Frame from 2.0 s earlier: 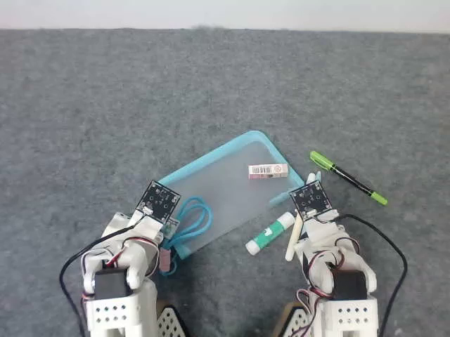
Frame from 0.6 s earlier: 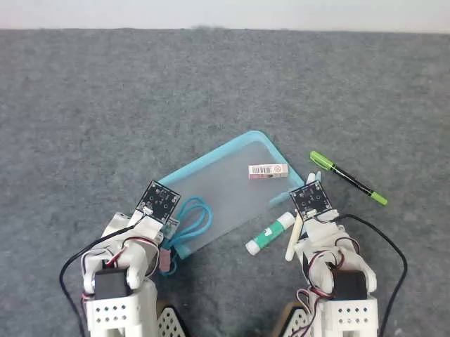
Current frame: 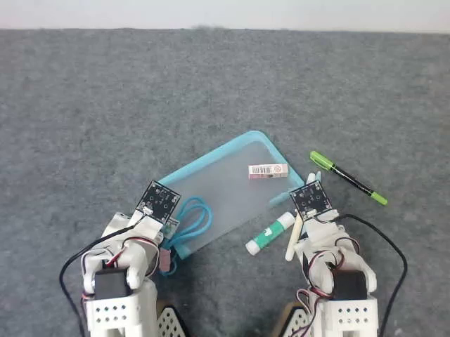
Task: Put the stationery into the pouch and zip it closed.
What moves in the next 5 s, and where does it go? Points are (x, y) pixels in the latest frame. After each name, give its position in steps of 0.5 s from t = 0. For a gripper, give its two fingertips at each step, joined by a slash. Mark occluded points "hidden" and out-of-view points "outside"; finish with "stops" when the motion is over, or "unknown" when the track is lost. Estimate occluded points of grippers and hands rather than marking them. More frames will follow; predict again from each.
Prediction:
right gripper: (309, 253)/(316, 250) (309, 253)/(316, 250) (309, 253)/(316, 250) (309, 253)/(316, 250) (309, 253)/(316, 250) (309, 253)/(316, 250) (311, 251)/(318, 248) (317, 244)/(324, 241) (316, 233)/(323, 230) (316, 220)/(324, 216) (331, 205)/(342, 198)

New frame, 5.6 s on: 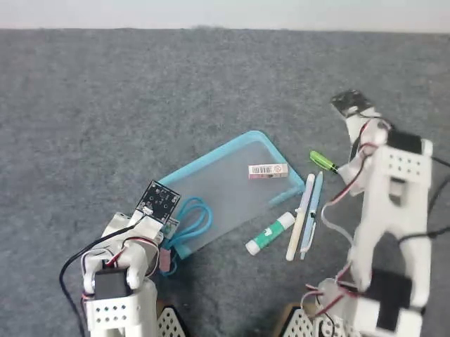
green and black marker: (349, 178) (349, 178) (376, 189) (418, 206) (422, 209) (427, 212) stops
light blue pen: (311, 216) (311, 216) (311, 216) (311, 216) (311, 216) (311, 216) (312, 216) (327, 216) (375, 210) (413, 205) (410, 207)
right gripper: (350, 187)/(363, 176) (357, 191)/(366, 181) (382, 201)/(389, 195) (400, 214)/(409, 211) (364, 217)/(376, 215) (329, 221)/(343, 218) (307, 222)/(321, 220) (323, 219)/(332, 219) (372, 215)/(381, 215) (409, 213)/(418, 212) (395, 211)/(406, 210)

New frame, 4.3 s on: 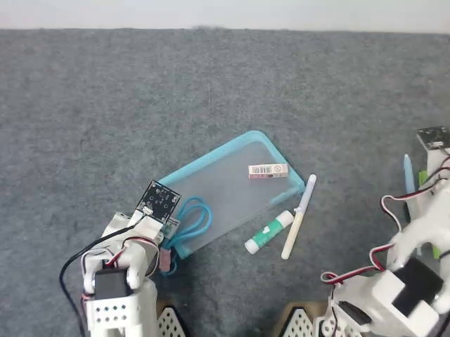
light blue pen: (413, 205) (411, 205) (408, 209) stops
lavender and cream pen: (299, 217) (299, 217) (299, 217) (299, 217) (299, 217) (320, 216) (381, 205) (393, 202) (392, 207) stops
right gripper: (410, 213)/(419, 211) (408, 213)/(417, 212) (377, 208)/(391, 208) (343, 209)/(357, 209) (303, 217)/(314, 217) (315, 219)/(325, 218) (376, 211)/(386, 211) (389, 209)/(399, 209) (388, 210)/(401, 210) (339, 201)/(352, 194) (279, 191)/(290, 174)

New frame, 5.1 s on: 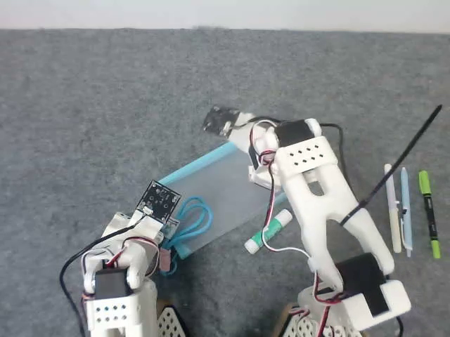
pink eraser with barcode: (268, 171) (268, 171) (278, 176) hidden hidden (368, 191) (366, 191) stops
right gripper: (267, 189)/(278, 170) (269, 180)/(270, 164) (276, 183)/(283, 170) (326, 186)/(339, 177) (382, 194)/(397, 191) (367, 192)/(384, 188) (357, 188)/(376, 184) (333, 201)/(345, 193) (298, 227)/(295, 210) (276, 242)/(266, 222) (276, 241)/(269, 223)

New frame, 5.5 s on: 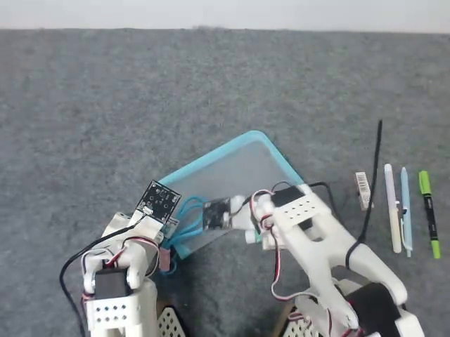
pink eraser with barcode: (364, 191) hidden hidden hidden hidden hidden (385, 187) (385, 187) (385, 187) hidden (385, 187)
green and white glue stick: (272, 232) (334, 210) (352, 195) (363, 189) (367, 189) (367, 189) (366, 190) (366, 190) (366, 190) hidden hidden
blue-edged mesh pouch: (224, 192) (224, 192) (224, 192) (224, 192) (224, 192) (224, 192) (228, 192) (247, 189) (270, 183) (281, 179) (281, 179)
left gripper: (146, 250)/(153, 253) (146, 250)/(153, 253) (146, 250)/(153, 253) (146, 250)/(153, 253) (145, 250)/(152, 253) (143, 250)/(150, 253) (140, 251)/(147, 254) (127, 252)/(134, 254) (122, 252)/(129, 254) stops
right gripper: (275, 239)/(272, 225) (329, 213)/(339, 204) (345, 193)/(359, 189) (355, 185)/(370, 182) (339, 187)/(355, 182) (304, 190)/(322, 184) (282, 188)/(299, 182) (304, 167)/(318, 163) (329, 155)/(341, 153) (327, 183)/(339, 181) (316, 205)/(329, 202)

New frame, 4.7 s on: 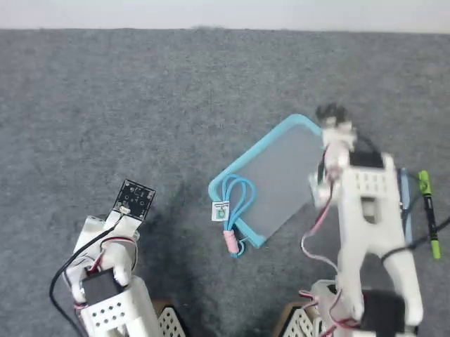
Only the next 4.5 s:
blue-edged mesh pouch: (281, 179) (281, 179) (260, 164) (253, 158) (253, 158) (253, 158) (239, 143) (235, 142) (231, 141) (227, 140)
right gripper: (319, 204)/(331, 201) (314, 206)/(327, 202) (309, 162)/(321, 158) (286, 136)/(298, 132) (253, 183)/(264, 177) (258, 246)/(268, 237) (283, 209)/(292, 201) (273, 202)/(283, 195) (263, 195)/(273, 188) (255, 194)/(265, 188)

